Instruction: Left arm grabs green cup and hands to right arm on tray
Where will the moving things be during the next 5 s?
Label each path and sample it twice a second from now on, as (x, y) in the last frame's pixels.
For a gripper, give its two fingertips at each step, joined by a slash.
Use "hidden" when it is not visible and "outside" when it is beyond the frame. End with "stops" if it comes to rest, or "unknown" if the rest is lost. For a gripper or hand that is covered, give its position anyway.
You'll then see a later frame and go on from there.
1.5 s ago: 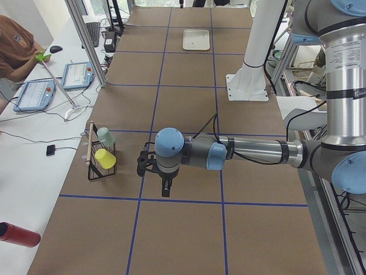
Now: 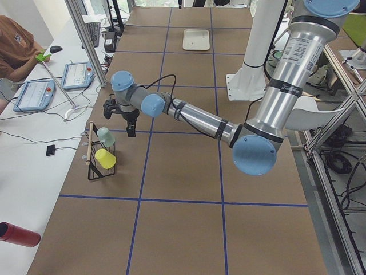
robot's left gripper: (133, 136)/(135, 121) (129, 132)/(130, 118) (119, 134)/(122, 121) (113, 136)/(116, 124) (106, 136)/(109, 124) (104, 138)/(106, 126) (103, 139)/(105, 127) (103, 138)/(105, 127) (103, 138)/(105, 127) (103, 138)/(104, 128) (103, 135)/(104, 127)

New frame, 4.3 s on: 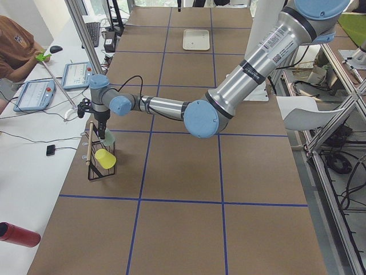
pale green cup: (106, 136) (106, 134) (109, 132) (112, 129) (116, 126) (118, 118) (121, 110) hidden hidden hidden hidden
robot's left gripper: (103, 138)/(105, 128) (103, 136)/(104, 127) (105, 136)/(106, 127) (109, 135)/(110, 126) (112, 127)/(113, 118) (110, 120)/(110, 110) (113, 114)/(113, 105) (132, 103)/(132, 94) (158, 83)/(155, 74) (171, 64)/(167, 54) (178, 54)/(173, 44)
robot's right gripper: (180, 12)/(179, 8) (179, 12)/(179, 8) (179, 11)/(179, 8) (179, 11)/(179, 8) (179, 11)/(179, 8) (179, 11)/(179, 8) (179, 14)/(179, 10) (175, 20)/(175, 17) (171, 25)/(172, 23) (171, 30)/(173, 30) (173, 27)/(175, 30)

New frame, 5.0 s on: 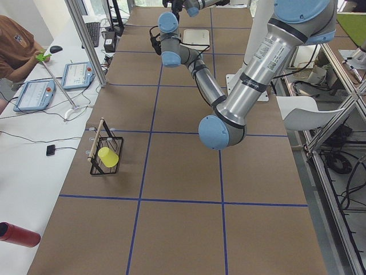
robot's left gripper: (177, 54)/(173, 44) (179, 48)/(174, 37) (177, 38)/(171, 28) (179, 31)/(171, 21) (183, 28)/(175, 19) (184, 26)/(176, 17) (187, 24)/(179, 16) (189, 24)/(181, 16) (190, 25)/(182, 16) stops
robot's right gripper: (173, 27)/(175, 30) (174, 22)/(176, 28) (178, 23)/(182, 33) (182, 20)/(186, 33) (182, 16)/(186, 31) (183, 17)/(187, 31) (184, 17)/(188, 30) (185, 18)/(188, 28) (186, 19)/(188, 26) (186, 20)/(188, 25) (187, 22)/(187, 23)

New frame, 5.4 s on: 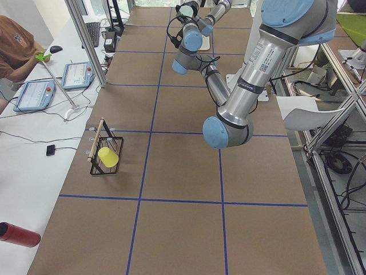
pale green cup: (186, 12) (186, 16) (185, 20) (183, 25) (181, 30) (187, 32) (194, 34) stops
robot's left gripper: (193, 28)/(181, 15) (186, 36)/(175, 21) (176, 52)/(167, 36) (162, 75)/(156, 59) (155, 92)/(150, 75) (152, 98)/(148, 81) stops
robot's right gripper: (187, 22)/(187, 22) (187, 25)/(187, 26) (186, 33)/(186, 33) (183, 31)/(183, 31) (181, 31)/(181, 31) (187, 29)/(187, 29) (195, 31)/(195, 31) (197, 32)/(197, 32) (197, 31)/(197, 31) (197, 32)/(197, 31) (194, 26)/(196, 23)

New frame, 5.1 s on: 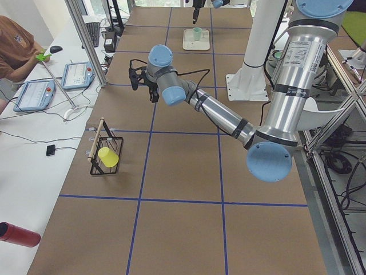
robot's left gripper: (151, 100)/(148, 83) (144, 117)/(145, 100) (152, 154)/(157, 138) (162, 169)/(167, 151) (168, 176)/(171, 157) (169, 179)/(172, 160) (169, 181)/(172, 161) (171, 184)/(174, 164) (171, 188)/(173, 168) stops
robot's right gripper: (193, 23)/(195, 21) (189, 16)/(190, 14) (183, 9)/(183, 5) (181, 7)/(181, 3) (181, 9)/(181, 5) (180, 7)/(180, 3) (180, 5)/(179, 1) stops

